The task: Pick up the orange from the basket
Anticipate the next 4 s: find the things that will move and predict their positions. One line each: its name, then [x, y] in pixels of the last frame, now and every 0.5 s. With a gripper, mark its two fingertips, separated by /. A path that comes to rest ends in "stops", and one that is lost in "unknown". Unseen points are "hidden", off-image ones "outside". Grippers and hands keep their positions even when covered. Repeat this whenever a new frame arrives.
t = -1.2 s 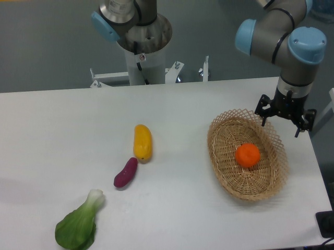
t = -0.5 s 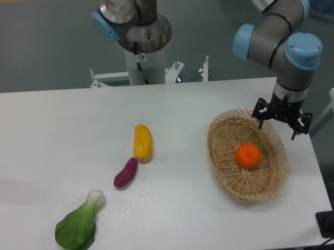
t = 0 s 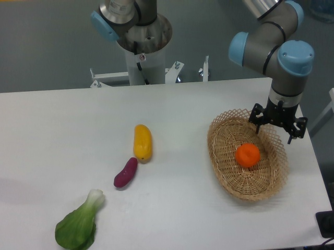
orange: [247, 155] [247, 155] [247, 155] [247, 155] [247, 155] [251, 155] [264, 154] [261, 149] [253, 143]
gripper: [289, 142]/[259, 132] [274, 151]/[244, 145] [261, 156]/[233, 151] [264, 159]/[236, 154] [262, 159]/[234, 154] [259, 159]/[238, 155] [272, 156]/[251, 153] [273, 157]/[249, 152] [266, 147]/[242, 141]

